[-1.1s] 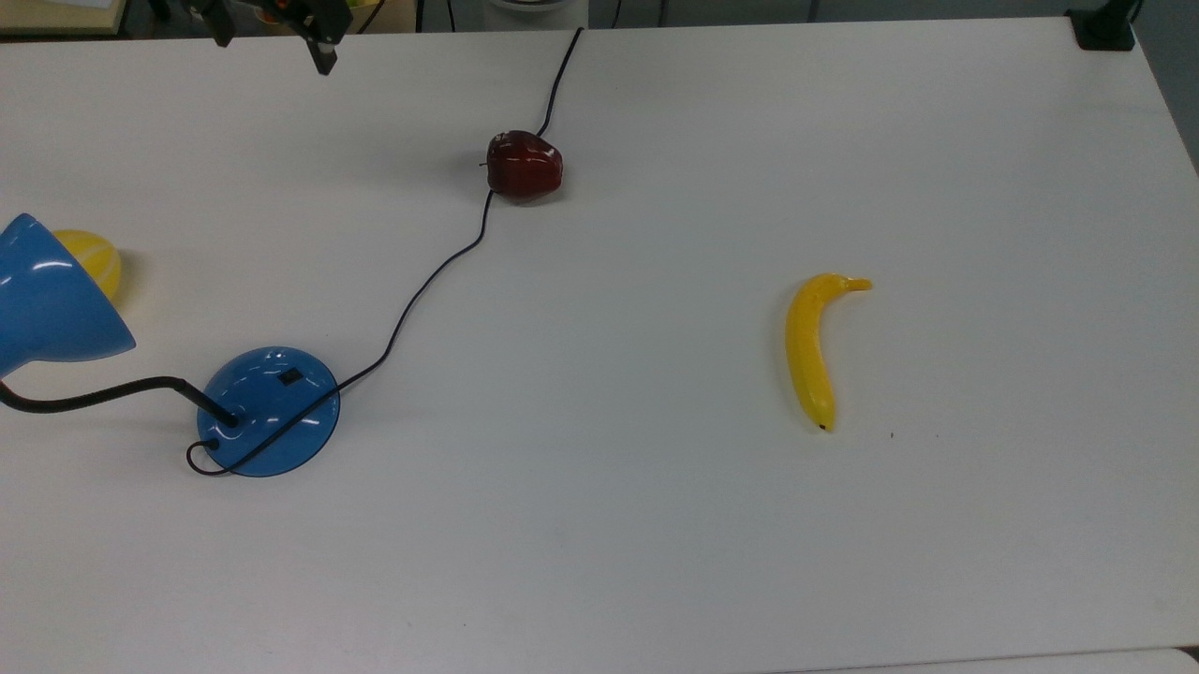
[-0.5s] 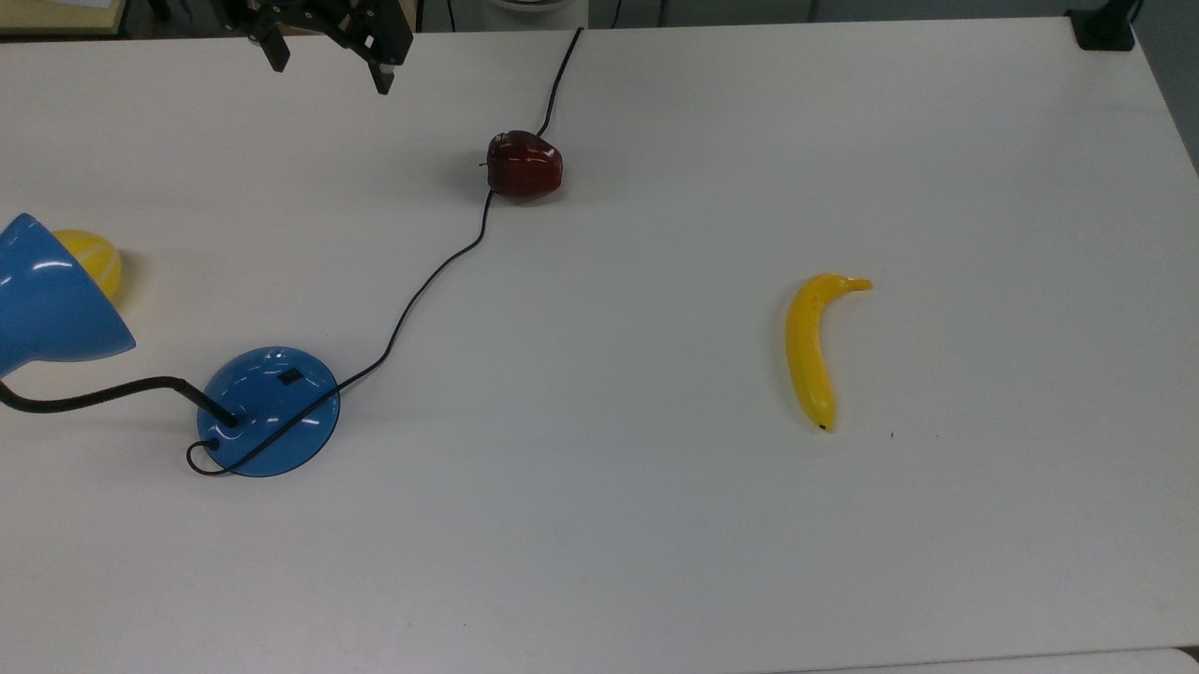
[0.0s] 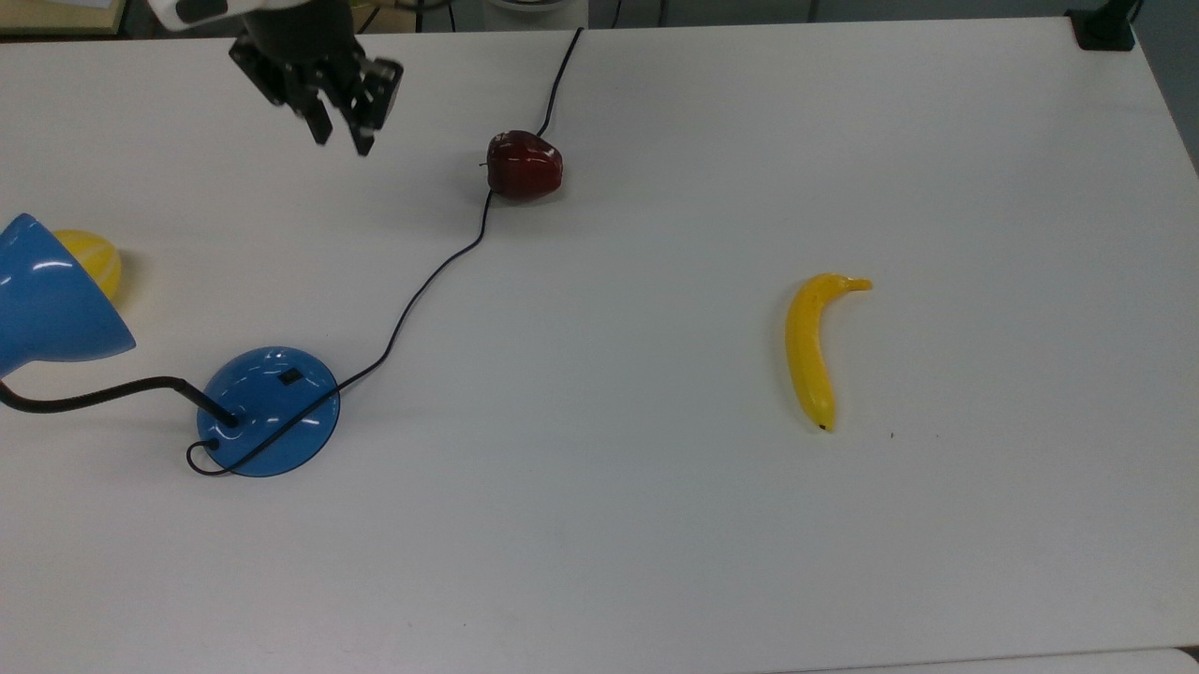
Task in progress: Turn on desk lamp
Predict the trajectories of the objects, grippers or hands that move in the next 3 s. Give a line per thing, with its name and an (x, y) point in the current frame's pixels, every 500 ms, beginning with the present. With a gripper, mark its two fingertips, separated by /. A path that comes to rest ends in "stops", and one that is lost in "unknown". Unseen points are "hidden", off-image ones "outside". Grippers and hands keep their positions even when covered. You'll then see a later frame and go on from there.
gripper: (324, 141)/(362, 151) (265, 271)/(265, 271) (256, 338)/(257, 338) (284, 374)/(284, 374) (276, 374)/(277, 374) (271, 380)/(272, 381) (258, 358)/(259, 358)

